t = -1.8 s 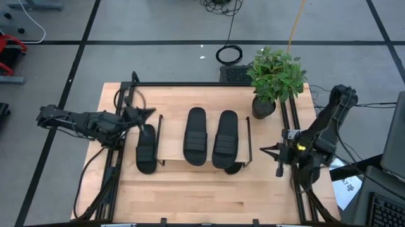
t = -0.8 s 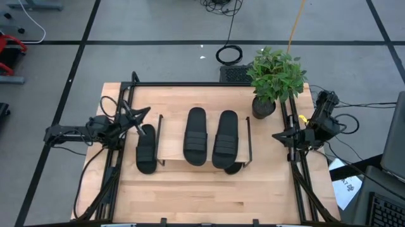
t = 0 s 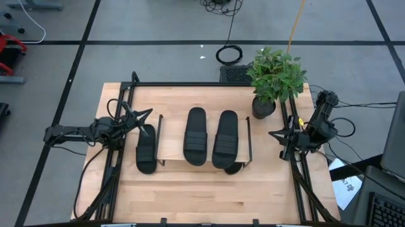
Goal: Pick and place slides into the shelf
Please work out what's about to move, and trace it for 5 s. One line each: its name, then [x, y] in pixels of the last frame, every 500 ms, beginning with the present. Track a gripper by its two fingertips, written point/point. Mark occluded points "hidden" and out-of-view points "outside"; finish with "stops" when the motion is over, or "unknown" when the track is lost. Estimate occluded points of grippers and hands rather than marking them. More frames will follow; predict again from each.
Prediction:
robot's left gripper: [153, 109]/[153, 109] [153, 109]/[153, 109] [155, 113]/[155, 113] [138, 98]/[138, 98] [138, 103]/[139, 103] [151, 117]/[151, 117] [156, 121]/[156, 121] [148, 113]/[148, 113] [136, 88]/[136, 88] [136, 83]/[136, 83] [132, 115]/[132, 115]

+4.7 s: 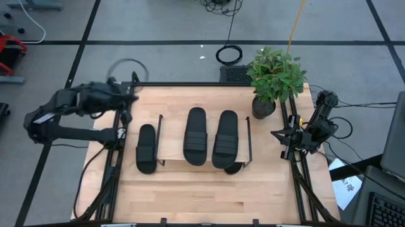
black slide sandal: [146, 149] [146, 149] [146, 149] [146, 149] [146, 149] [146, 149] [146, 149] [146, 148] [146, 147] [146, 146] [140, 132]
robot's left gripper: [140, 97]/[140, 97] [133, 119]/[133, 120] [132, 125]/[133, 131] [133, 132]/[136, 141] [133, 132]/[138, 140] [140, 135]/[142, 144] [146, 137]/[146, 146] [145, 144]/[145, 152] [143, 147]/[146, 154] [143, 151]/[143, 151] [140, 139]/[140, 139]

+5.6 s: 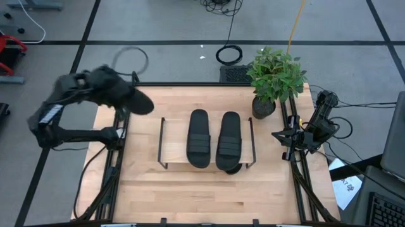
black slide sandal: [127, 96] [140, 100] [162, 138] [172, 195] [176, 216] [180, 218] [184, 213] [183, 205] [183, 197] stops
robot's left gripper: [131, 103]/[131, 103] [140, 104]/[140, 104] [158, 148]/[158, 148] [167, 206]/[167, 206] outside outside [179, 223]/[179, 223] [180, 211]/[180, 211] [180, 202]/[180, 202] [183, 197]/[183, 197] [184, 193]/[184, 193]

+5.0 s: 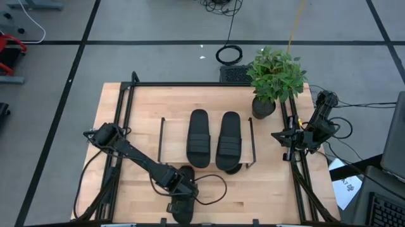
robot's left gripper: [184, 193]/[184, 193] [184, 192]/[184, 192] [183, 192]/[183, 192] [181, 193]/[180, 197] [183, 193]/[182, 198] [182, 212]/[181, 214] outside [179, 218]/[179, 219] [177, 215]/[175, 222] [180, 207]/[176, 217] [182, 204]/[179, 214]

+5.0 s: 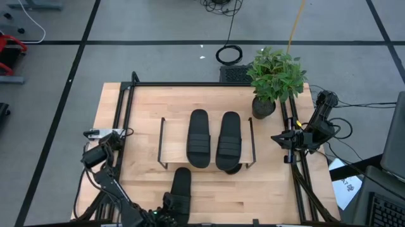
black slide sandal: [180, 195] [180, 195] [182, 193] [183, 189] [185, 185] [187, 180] [187, 163] [186, 159] stops
robot's left gripper: [182, 204]/[179, 214] [183, 202]/[179, 212] [184, 196]/[181, 204] [185, 188]/[182, 196] [182, 190]/[182, 190] [186, 183]/[186, 183] [188, 166]/[188, 166] [185, 158]/[185, 158] [186, 159]/[187, 160] [187, 162]/[188, 168] [187, 169]/[188, 177]

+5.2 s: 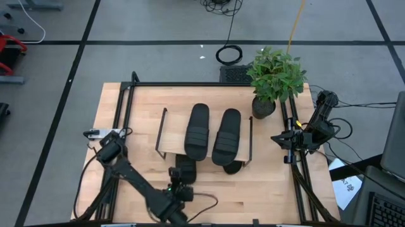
robot's left gripper: [186, 174]/[187, 180] [184, 194]/[184, 194] [184, 187]/[184, 188] [184, 183]/[184, 183] [182, 189]/[182, 190] [179, 180]/[179, 180] [170, 144]/[170, 144] [163, 132]/[163, 132] [171, 134]/[171, 134] [159, 125]/[159, 125] [152, 117]/[152, 117]
robot's right gripper: [272, 137]/[272, 137] [272, 137]/[272, 137] [272, 137]/[272, 137] [272, 137]/[272, 137] [272, 137]/[272, 137] [272, 137]/[272, 137] [272, 139]/[272, 139] [272, 139]/[272, 139] [272, 139]/[272, 139] [272, 139]/[272, 139] [274, 162]/[274, 162]

